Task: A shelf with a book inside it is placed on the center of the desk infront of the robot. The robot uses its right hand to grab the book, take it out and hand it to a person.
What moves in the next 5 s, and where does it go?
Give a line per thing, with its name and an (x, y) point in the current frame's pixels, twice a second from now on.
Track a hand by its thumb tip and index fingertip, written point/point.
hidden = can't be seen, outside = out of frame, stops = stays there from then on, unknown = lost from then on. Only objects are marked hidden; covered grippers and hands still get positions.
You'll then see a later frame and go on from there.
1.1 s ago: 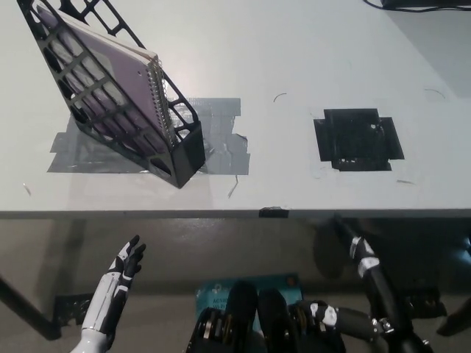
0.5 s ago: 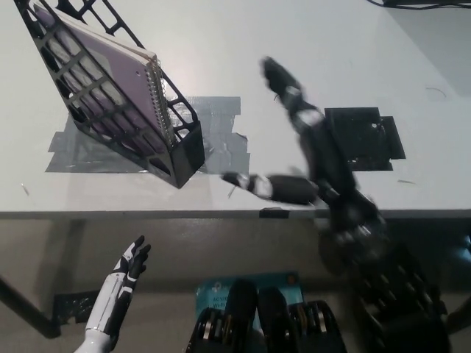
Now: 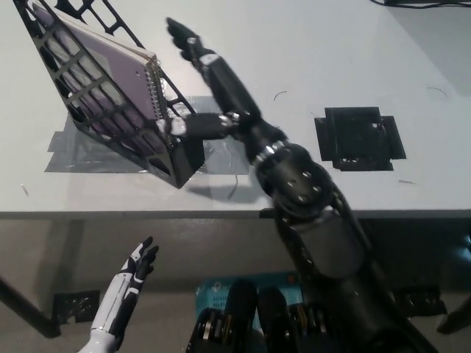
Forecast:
purple spiral notebook: (115, 87) (115, 87) (111, 88) (109, 88) (107, 89) (105, 89) (108, 88) (131, 70) (168, 41) (197, 9) (269, 9)
left robot hand: (153, 256)/(152, 237) (156, 255)/(155, 236) (160, 259)/(160, 232) (166, 254)/(163, 226) (167, 250)/(164, 222) (169, 247)/(165, 218) (171, 245)/(167, 217) (173, 245)/(168, 217) (174, 246)/(168, 218) (173, 248)/(169, 219) (167, 255)/(166, 228)
right robot hand: (144, 126)/(168, 19) (98, 110)/(126, 10) (91, 106)/(124, 13) (97, 118)/(128, 31) (99, 132)/(126, 47) (111, 113)/(138, 56) (122, 96)/(151, 61) (152, 63)/(183, 39) (200, 12)/(233, 7) (295, 0)/(322, 0) (366, 0)/(387, 0)

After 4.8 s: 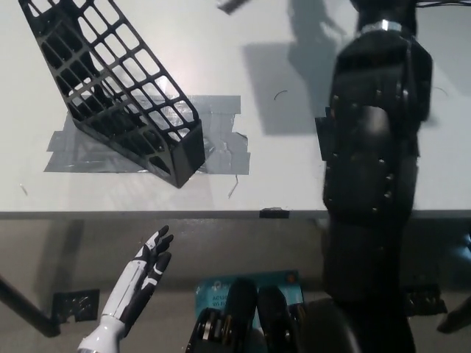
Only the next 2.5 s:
purple spiral notebook: (234, 3) (322, 18) (294, 46) (301, 26) hidden hidden
right robot hand: (361, 0)/(383, 0) (374, 0)/(394, 0) (335, 43)/(352, 49) (317, 50)/(341, 59) (355, 91)/(389, 72) (354, 190)/(402, 143)

